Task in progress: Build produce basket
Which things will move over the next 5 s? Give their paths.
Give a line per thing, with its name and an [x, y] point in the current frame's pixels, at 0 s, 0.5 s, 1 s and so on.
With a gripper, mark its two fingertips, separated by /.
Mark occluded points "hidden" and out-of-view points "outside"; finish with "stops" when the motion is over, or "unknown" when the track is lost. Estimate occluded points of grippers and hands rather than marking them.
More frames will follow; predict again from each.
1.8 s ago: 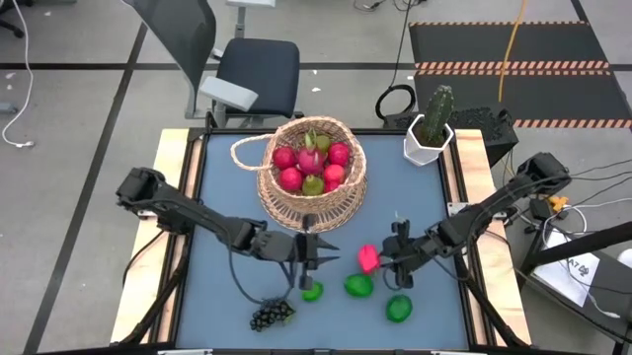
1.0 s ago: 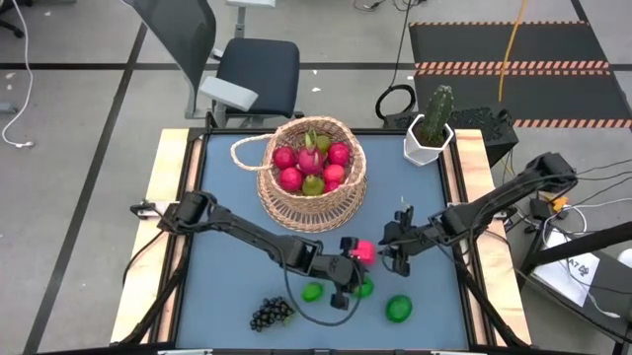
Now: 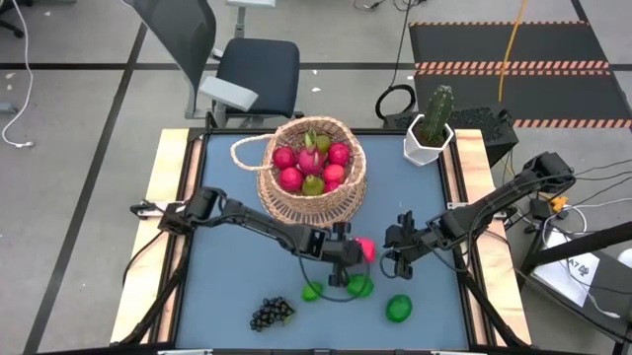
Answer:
red bell pepper: [362, 249] [363, 247] [364, 244] [366, 240] stops
robot's left gripper: [354, 255]/[354, 255] [353, 243]/[353, 245] [357, 261]/[357, 263] [357, 239]/[357, 241] [355, 247]/[355, 249] [364, 255]/[364, 260] [358, 251]/[358, 260] [353, 250]/[354, 258] [350, 250]/[351, 259] [352, 248]/[354, 256] [353, 246]/[357, 254]
robot's right gripper: [383, 255]/[384, 248] [385, 260]/[386, 252] [380, 260]/[380, 252] [379, 262]/[380, 254] [381, 258]/[382, 251] [373, 246]/[375, 238] [372, 256]/[373, 248] [377, 254]/[378, 247] stops

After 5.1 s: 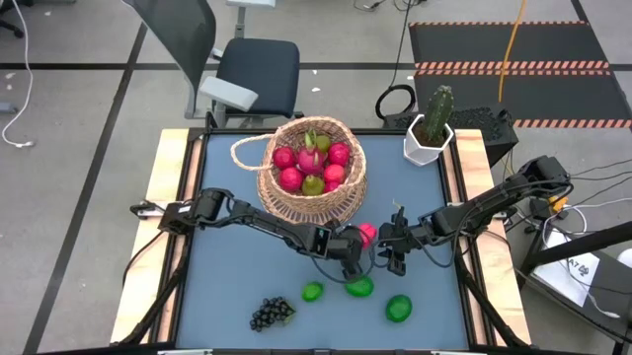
red bell pepper: [364, 235] [364, 235] [359, 231] [364, 238] [355, 241] [326, 223] [310, 194] [294, 165] [293, 164] [297, 170] [297, 181]
robot's left gripper: [353, 245]/[357, 253] [354, 245]/[357, 250] [355, 246]/[356, 248] [358, 252]/[358, 254] [346, 254]/[346, 256] [316, 236]/[316, 238] [295, 201]/[295, 202] [285, 176]/[286, 178] [286, 173]/[287, 174] [291, 181]/[292, 182] [289, 181]/[291, 183]

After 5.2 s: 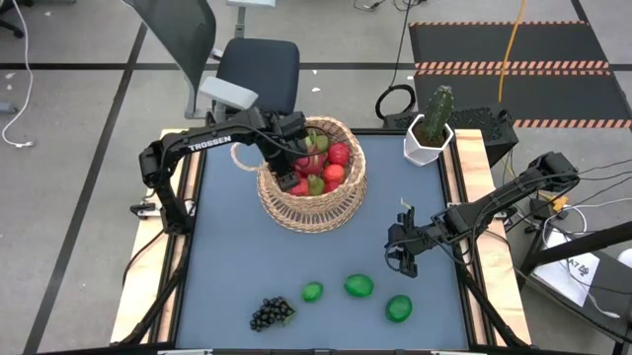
robot's left gripper: [289, 180]/[291, 184] [292, 177]/[294, 181] [296, 169]/[297, 174] [286, 177]/[288, 184] [282, 198]/[283, 206] [298, 235]/[299, 243] [299, 238]/[302, 257] [309, 267]/[308, 287] [311, 260]/[317, 291] [307, 272]/[310, 303] [310, 273]/[313, 305]
robot's right gripper: [385, 256]/[385, 248] [385, 256]/[385, 248] [385, 256]/[385, 248] [383, 253]/[383, 245] [382, 253]/[382, 245] [378, 253]/[379, 245] [375, 267]/[371, 248] [369, 273]/[363, 248] [368, 266]/[364, 241] [367, 263]/[365, 235] [376, 278]/[371, 249]

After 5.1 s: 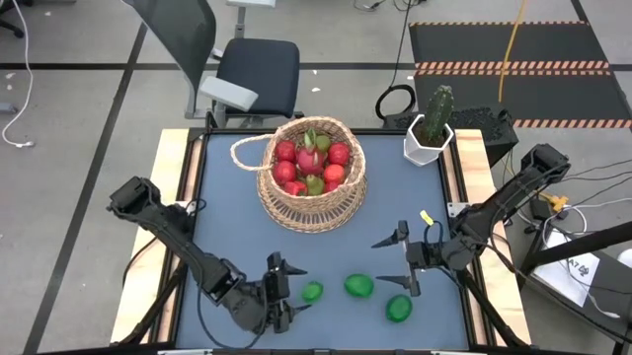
small green lime: [312, 291] [312, 291] [312, 291] [312, 291] [312, 291] [314, 289] [316, 277] [313, 245] [310, 207] [308, 169] [307, 167]
robot's left gripper: [307, 274]/[311, 306] [309, 280]/[314, 309] [308, 276]/[315, 303] [309, 278]/[315, 304] [311, 280]/[316, 304] [313, 284]/[315, 299] [317, 271]/[319, 288] [314, 238]/[316, 256] [312, 195]/[316, 212] [308, 163]/[314, 178] [298, 153]/[305, 167]

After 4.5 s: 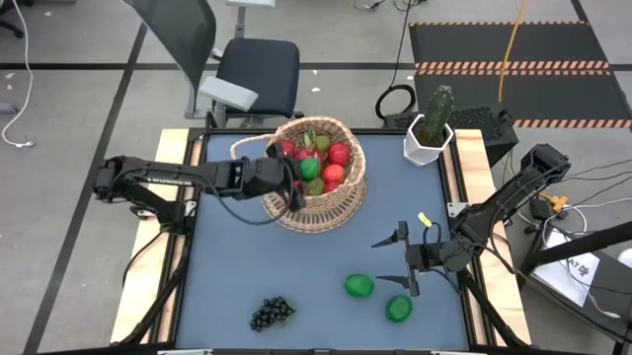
small green lime: [308, 169] [307, 167] [305, 166] [304, 165] [305, 167] [306, 169] [306, 170] [299, 160] [298, 160] [299, 165] [298, 169]
robot's left gripper: [308, 163]/[314, 178] [298, 153]/[305, 167] [295, 151]/[301, 165] [303, 157]/[304, 173] [310, 165]/[305, 178] [308, 163]/[306, 179] [305, 163]/[310, 179] [298, 156]/[306, 170] [295, 155]/[302, 168] [296, 161]/[303, 174] [295, 156]/[304, 175]

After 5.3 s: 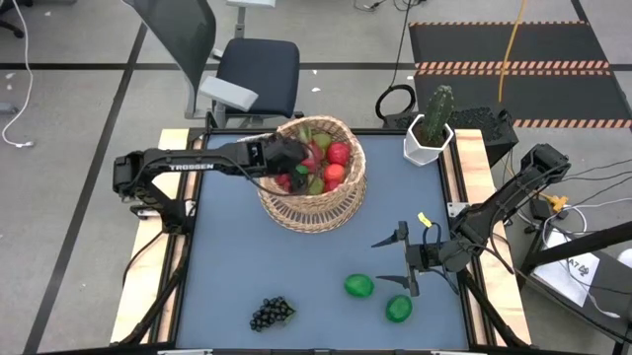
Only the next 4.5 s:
large green lime: [358, 286] [358, 286] [358, 286] [358, 286] [358, 286] [358, 286] [358, 286] [358, 281] [356, 265] [361, 256]
robot's left gripper: [296, 151]/[308, 174] [304, 146]/[316, 171] [288, 170]/[302, 196] [282, 181]/[296, 208] [276, 189]/[286, 218] [277, 190]/[287, 219] [277, 190]/[287, 219] [278, 191]/[287, 220] [278, 191]/[287, 220] [286, 206]/[289, 236]
robot's right gripper: [376, 276]/[372, 248] [376, 276]/[372, 248] [376, 282]/[371, 254] [367, 300]/[361, 269] [358, 303]/[355, 274] [356, 301]/[355, 273] [357, 298]/[355, 274] [356, 297]/[353, 274] [353, 276]/[351, 251] [358, 266]/[356, 239]

